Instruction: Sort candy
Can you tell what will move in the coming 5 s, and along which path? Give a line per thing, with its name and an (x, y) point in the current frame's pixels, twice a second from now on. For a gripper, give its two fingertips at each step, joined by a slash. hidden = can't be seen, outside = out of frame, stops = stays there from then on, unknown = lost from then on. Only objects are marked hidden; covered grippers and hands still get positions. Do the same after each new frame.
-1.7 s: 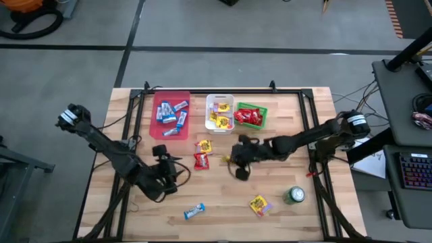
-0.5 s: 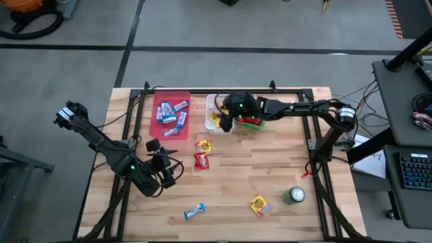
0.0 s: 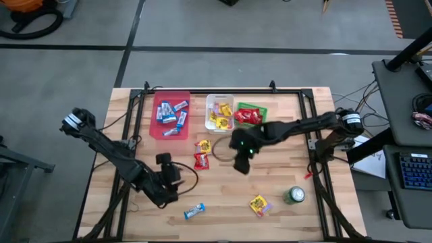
blue candy bar: (194, 211) (194, 211) (194, 211) (194, 211) (190, 195) (182, 162) (173, 107) (167, 112) hidden (167, 112) (167, 112)
robot's left gripper: (182, 169)/(184, 179) (187, 199)/(187, 209) (192, 207)/(194, 217) (190, 208)/(191, 216) (188, 210)/(188, 211) (178, 163)/(178, 163) (171, 114)/(171, 114) (166, 105)/(169, 107) (174, 110)/(178, 114) (192, 148)/(193, 155) (197, 154)/(199, 164)
robot's right gripper: (233, 166)/(235, 159) (246, 190)/(248, 182) (250, 197)/(251, 189) (249, 197)/(251, 188) (249, 195)/(250, 187) (247, 194)/(247, 185) (241, 185)/(242, 176) (238, 185)/(239, 176) stops

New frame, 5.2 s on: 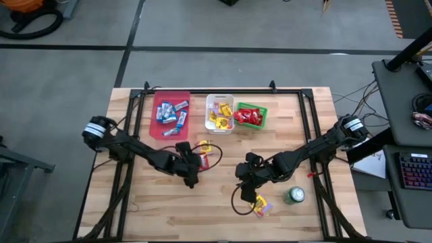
red candy packet: (201, 161) (201, 162) (201, 167) (201, 170) (200, 170) (199, 170) (198, 170) (200, 171) hidden hidden hidden
robot's left gripper: (196, 156)/(198, 165) (196, 160)/(197, 164) (199, 162)/(199, 162) (199, 172)/(199, 173) (191, 174)/(191, 176) (189, 174)/(189, 175) (188, 175)/(188, 177) (182, 167)/(182, 168) (181, 163)/(182, 165) (182, 162)/(183, 163) (187, 161)/(188, 163)
robot's right gripper: (237, 185)/(238, 176) (237, 185)/(238, 176) (232, 179)/(234, 171) (218, 178)/(220, 169) (204, 171)/(206, 163) (201, 170)/(203, 162) (199, 168)/(200, 165) (199, 168)/(199, 168) (227, 135)/(227, 134) (257, 111)/(259, 110) (249, 117)/(255, 113)

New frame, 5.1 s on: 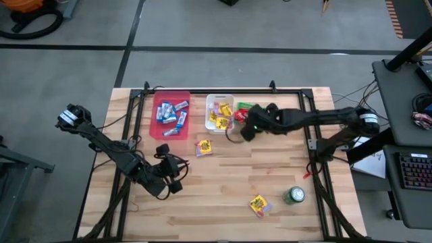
yellow candy packet: (204, 148) (204, 148) (204, 148) (204, 147) (204, 149) (211, 131) (218, 117) stops
robot's left gripper: (188, 162)/(189, 163) (190, 157)/(192, 161) (200, 153)/(202, 162) (202, 145)/(204, 152) (203, 151)/(204, 151) (212, 142)/(212, 142) (217, 109)/(217, 110) (215, 112)/(216, 116) (217, 139)/(217, 144) (204, 150)/(205, 155) (201, 154)/(202, 160)
robot's right gripper: (248, 121)/(253, 117) (248, 155)/(251, 148) (251, 164)/(253, 157) (252, 164)/(255, 158) (252, 163)/(254, 157) (248, 165)/(250, 158) (246, 165)/(248, 158) (245, 165)/(248, 159) (244, 183)/(247, 178) (255, 197)/(259, 192) (258, 207)/(263, 201)

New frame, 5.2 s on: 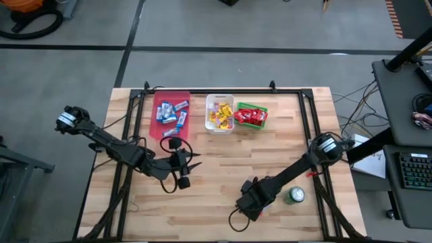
yellow candy packet: (259, 205) hidden hidden (216, 107) stops
robot's left gripper: (200, 156)/(202, 162) (196, 161)/(197, 167) (175, 159)/(176, 165) (177, 144)/(178, 146) (178, 139)/(178, 139) (179, 137)/(179, 137) (176, 148)/(176, 148) (167, 151)/(167, 151) (172, 144)/(172, 144) stops
robot's right gripper: (258, 205)/(262, 199) (257, 200)/(257, 200) (228, 160)/(228, 160) (215, 100)/(215, 100) (215, 98)/(215, 98) (213, 101)/(216, 97) (216, 120)/(217, 115) (244, 125)/(244, 120) (264, 129)/(265, 125) (269, 130)/(270, 127) (267, 132)/(267, 129)

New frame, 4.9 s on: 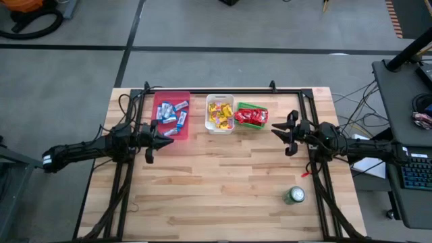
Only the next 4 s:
robot's right gripper: (268, 131)/(269, 127) (269, 136)/(270, 133) (272, 145)/(272, 142) (272, 144)/(272, 141) (273, 127)/(274, 125) stops

